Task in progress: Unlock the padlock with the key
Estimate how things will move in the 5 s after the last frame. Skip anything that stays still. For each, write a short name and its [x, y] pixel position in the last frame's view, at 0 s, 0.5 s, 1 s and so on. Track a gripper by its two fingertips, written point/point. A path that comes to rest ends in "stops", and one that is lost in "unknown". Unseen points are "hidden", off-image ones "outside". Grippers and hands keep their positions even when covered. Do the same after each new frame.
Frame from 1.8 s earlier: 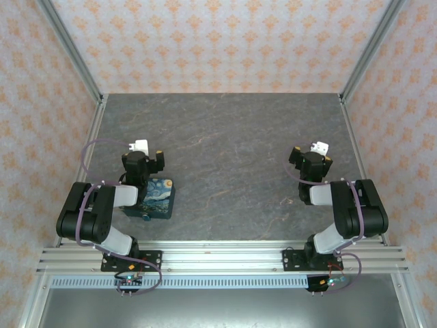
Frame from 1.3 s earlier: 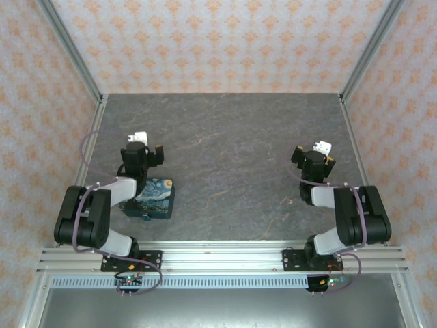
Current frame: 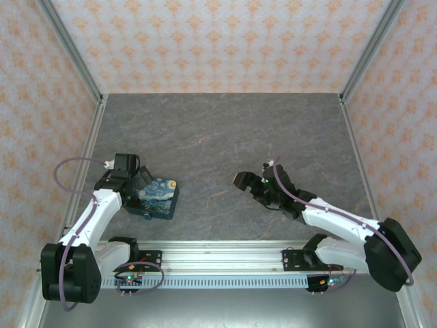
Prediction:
blue Starry Night tin lockbox: [154, 198] [174, 202] [190, 200] [207, 184] [218, 174] [221, 174] [222, 174] [219, 172] stops
robot's left gripper: [122, 190]/[143, 177] [152, 194]/[172, 181] [164, 191]/[184, 179] [181, 185]/[201, 174] [196, 167]/[215, 157] [199, 163]/[219, 153] [200, 164]/[219, 153] [196, 164]/[215, 154] [189, 162]/[208, 150] [185, 156]/[205, 145] [192, 166]/[212, 156]
robot's right gripper: [236, 179]/[250, 189] [206, 202]/[226, 199] [205, 229]/[224, 217] [226, 194]/[249, 194] [230, 184]/[252, 187] [226, 180]/[246, 184] [229, 172]/[248, 179] [225, 166]/[242, 173] [226, 160]/[244, 169] [267, 170]/[284, 180] [284, 197]/[296, 204]

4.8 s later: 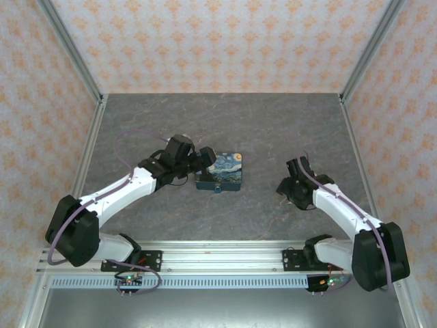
small silver keys on a ring: [288, 202] [288, 202] [286, 204] [280, 208] [259, 217] [256, 214] [256, 214] [256, 214] [255, 213] [255, 212] [248, 196]
robot's right gripper: [283, 190]/[297, 200] [285, 200]/[295, 206] [291, 204]/[292, 204] [276, 204]/[276, 204] [257, 216]/[259, 217] [255, 205]/[265, 208] [252, 210]/[263, 211] [252, 213]/[262, 213] [257, 212]/[258, 212] [255, 208]/[255, 208] [251, 199]/[251, 199]

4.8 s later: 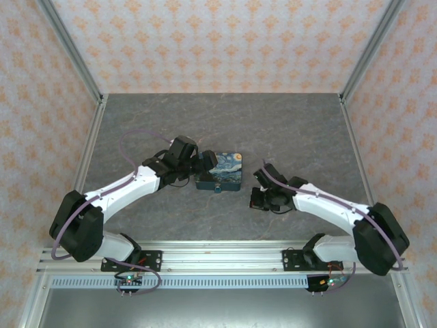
small silver keys on a ring: hidden [243, 191] [236, 182] [235, 177] [234, 176] [235, 173] [235, 168] [236, 163] [235, 150] stops
robot's left gripper: [192, 169]/[213, 160] [203, 168]/[221, 156] [218, 165]/[229, 156] [230, 168]/[237, 162] [234, 169]/[239, 166] [236, 170]/[239, 168] [238, 168]/[238, 168] [234, 159]/[234, 159] [232, 147]/[232, 147] stops
robot's right gripper: [254, 204]/[254, 204] [245, 191]/[245, 191] [237, 181]/[237, 181] [234, 178]/[234, 178] [236, 173]/[236, 173] [236, 174]/[236, 174] [240, 172]/[243, 174] [253, 163]/[256, 169] [249, 153]/[252, 159] [239, 146]/[241, 151] [238, 149]/[240, 152]

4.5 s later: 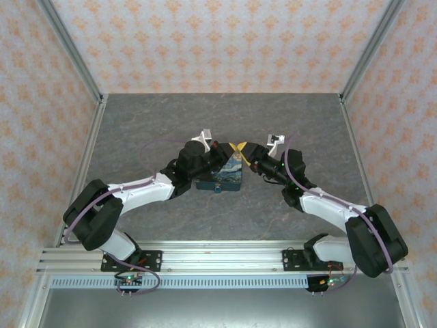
small silver keys on a ring: [237, 152] [237, 151] [236, 151] [236, 151] [236, 161] [237, 165] [236, 162] [236, 162] [236, 163] [239, 156] [238, 143]
robot's left gripper: [235, 148]/[235, 148] [235, 147]/[235, 147] [235, 146]/[235, 146] [235, 146]/[235, 146] [227, 144]/[238, 131] [230, 161]/[238, 152] [233, 164]/[239, 158] [237, 162]/[240, 160] [238, 162]/[239, 162] [238, 152]/[238, 151] [238, 137]/[238, 137]
robot's right gripper: [239, 146]/[241, 151] [238, 149]/[240, 152] [236, 151]/[237, 154] [236, 152]/[236, 152] [242, 161]/[242, 161] [238, 165]/[238, 165] [240, 164]/[240, 164] [239, 164]/[239, 164] [238, 165]/[246, 162] [255, 154]/[266, 158] [254, 144]/[255, 153]

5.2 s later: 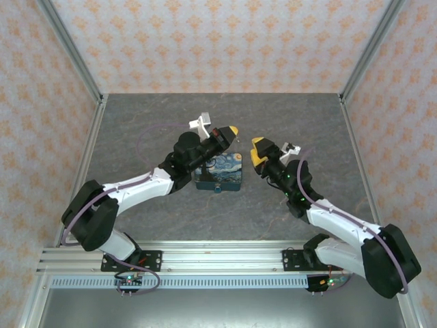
small silver keys on a ring: [238, 137] [237, 137] [237, 137] [237, 137] [240, 139] [241, 144] [239, 148] stops
robot's left gripper: [236, 130]/[236, 129] [235, 128]/[235, 128] [235, 131]/[235, 131] [235, 132]/[235, 132] [231, 142]/[237, 133] [221, 141]/[234, 127] [230, 147]/[236, 141] [232, 150]/[236, 145] [235, 149]/[238, 145] [235, 144]/[237, 142] [238, 144]/[238, 143]
robot's right gripper: [254, 140]/[253, 150] [239, 134]/[236, 145] [238, 134]/[236, 142] [238, 137]/[237, 138] [241, 138]/[241, 138] [248, 144]/[248, 144] [242, 150]/[242, 150] [241, 148]/[241, 148] stops

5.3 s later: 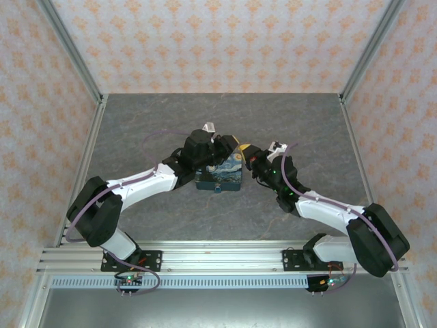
robot's left gripper: [236, 144]/[238, 142] [236, 143]/[237, 142] [236, 143]/[236, 143] [229, 134]/[229, 134] [234, 128]/[234, 128] [233, 128]/[233, 128] [233, 129]/[233, 129] stops
robot's right gripper: [242, 147]/[242, 147] [242, 147]/[242, 147] [249, 143]/[250, 151] [258, 140]/[262, 149] [246, 130]/[247, 135] [236, 131]/[237, 136] [236, 132]/[237, 135] [236, 135]/[236, 137] [236, 137]/[236, 139] stops

